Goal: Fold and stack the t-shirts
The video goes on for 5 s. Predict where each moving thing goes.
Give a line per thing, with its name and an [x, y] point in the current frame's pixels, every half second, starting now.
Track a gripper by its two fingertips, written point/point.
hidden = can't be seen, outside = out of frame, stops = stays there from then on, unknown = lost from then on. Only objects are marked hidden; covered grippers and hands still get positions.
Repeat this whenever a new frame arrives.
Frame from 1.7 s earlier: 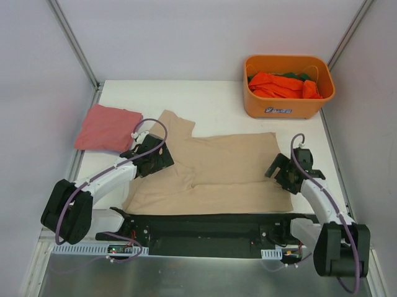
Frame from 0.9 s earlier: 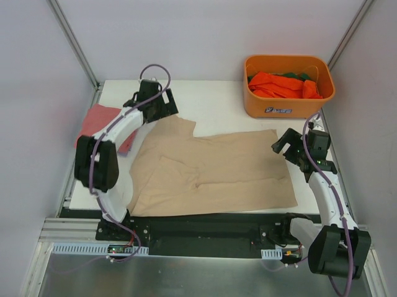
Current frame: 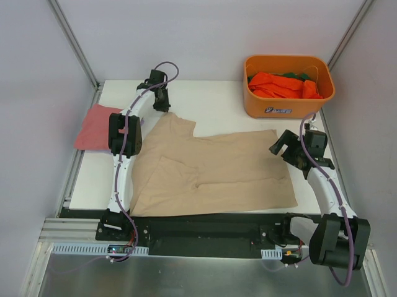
robot's left gripper: [167, 110]/[168, 110] [166, 114]/[166, 114] [163, 115]/[164, 115] [166, 126]/[166, 126] [167, 128]/[167, 128] [166, 127]/[167, 126] [165, 139]/[165, 139] [164, 144]/[164, 144] [163, 143]/[164, 143] [162, 140]/[162, 140] [159, 154]/[160, 154]
robot's right gripper: [271, 148]/[287, 158] [272, 127]/[288, 138] [272, 124]/[288, 135] [269, 123]/[280, 130] [268, 132]/[277, 137] [269, 132]/[276, 136] [269, 128]/[277, 133] [269, 125]/[277, 131] [272, 130]/[273, 131] [273, 129]/[273, 129] [265, 122]/[278, 128]

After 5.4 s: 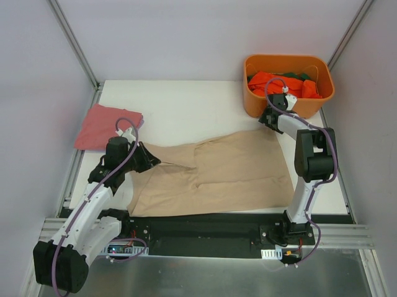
robot's left gripper: [160, 160]/[160, 160] [159, 168]/[159, 168] [164, 184]/[164, 184] stops
robot's right gripper: [266, 122]/[279, 128] [267, 128]/[279, 134] [254, 120]/[267, 125] [253, 122]/[264, 126] [250, 124]/[260, 126] [244, 126]/[255, 127] [248, 126]/[257, 126] [240, 120]/[249, 118] [243, 131]/[252, 130] [250, 132]/[260, 132] [256, 136]/[264, 137]

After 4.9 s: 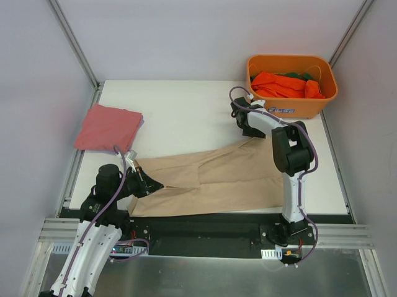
tan t-shirt: [217, 179] [216, 181] [215, 181] [211, 178] [211, 180] [212, 182] [212, 184] [212, 184] [212, 184] [213, 178] [216, 163]
robot's left gripper: [163, 184]/[163, 184] [162, 183]/[162, 183] [152, 165]/[153, 165] [153, 117]/[154, 117] [156, 128]/[157, 128] [152, 161]/[153, 161] [148, 168]/[148, 167] [145, 184]/[150, 180] [150, 182]/[162, 171] [163, 185]/[178, 175] [173, 146]/[188, 135]
robot's right gripper: [255, 135]/[265, 137] [265, 140]/[265, 140] [270, 139]/[270, 139] [270, 133]/[270, 133] [270, 138]/[270, 138] [270, 155]/[270, 156] [272, 160]/[272, 160] [273, 172]/[286, 178] [262, 167]/[283, 175] [248, 160]/[267, 167] [245, 162]/[263, 169]

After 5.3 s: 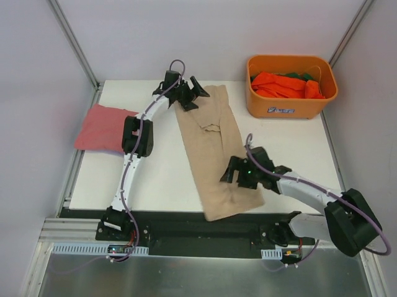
tan t-shirt: [217, 153] [204, 147] [204, 146] [204, 145] [204, 145] [205, 147] [206, 150] [207, 142] [208, 133] [208, 131] [208, 128]
robot's left gripper: [198, 106]/[209, 95] [199, 94]/[209, 83] [182, 102]/[198, 102] [166, 191]/[182, 188] [173, 205]/[179, 204] [174, 205]/[175, 205] [175, 207]/[176, 207] [175, 182]/[176, 182] [176, 145]/[176, 145] [182, 128]/[183, 128] [182, 131]/[185, 130]
robot's right gripper: [221, 180]/[238, 184] [208, 187]/[224, 184] [219, 204]/[233, 194] [219, 207]/[234, 200] [222, 205]/[233, 203] [231, 206]/[231, 206] [228, 212]/[228, 212] [225, 186]/[225, 186] [232, 150]/[232, 150] [234, 137]/[234, 137] [232, 136]/[234, 136]

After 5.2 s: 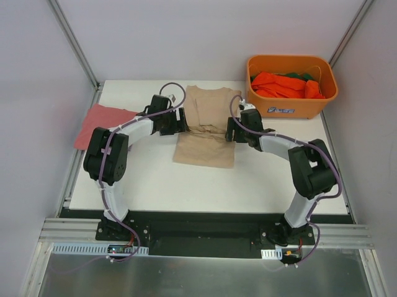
tan t-shirt: [208, 127] [208, 127] [208, 127] [208, 127] [208, 128] [207, 129] [205, 136] [199, 158] [197, 162] [197, 161] [198, 159]
robot's left gripper: [175, 132]/[190, 130] [159, 154]/[176, 149] [151, 164]/[169, 157] [162, 158]/[177, 152] [178, 157]/[178, 157] [177, 158]/[178, 158] [174, 162]/[175, 162] [164, 164]/[164, 164] [163, 156]/[163, 156] [165, 141]/[165, 141] [171, 132]/[171, 132]
robot's right gripper: [226, 135]/[241, 136] [210, 147]/[227, 143] [199, 123]/[215, 121] [220, 148]/[238, 146] [233, 156]/[250, 164] [229, 163]/[237, 168] [227, 171]/[227, 171] [228, 189]/[228, 189] [230, 173]/[230, 173] [231, 151]/[231, 151] [232, 144]/[232, 144]

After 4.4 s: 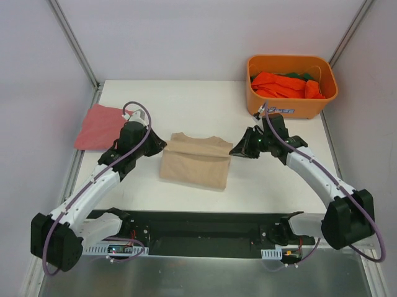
tan t-shirt: [197, 161] [198, 159] [199, 158] [199, 158] [200, 155] [200, 155] [202, 155] [203, 154] [183, 152] [152, 135] [130, 124]
robot's left gripper: [164, 142]/[165, 142] [170, 132]/[171, 132] [164, 130]/[181, 123] [187, 128]/[201, 123] [184, 130]/[198, 122] [179, 124]/[195, 118] [164, 152]/[181, 147] [179, 151]/[184, 150] [167, 145]/[168, 145] [134, 116]/[135, 117] [118, 103]/[119, 104]
robot's right gripper: [231, 153]/[231, 153] [232, 145]/[232, 145] [226, 131]/[242, 137] [214, 135]/[228, 138] [212, 134]/[226, 138] [226, 125]/[243, 126] [255, 161]/[274, 167] [260, 160]/[279, 166] [266, 160]/[286, 166] [269, 159]/[290, 164] [273, 159]/[294, 166]

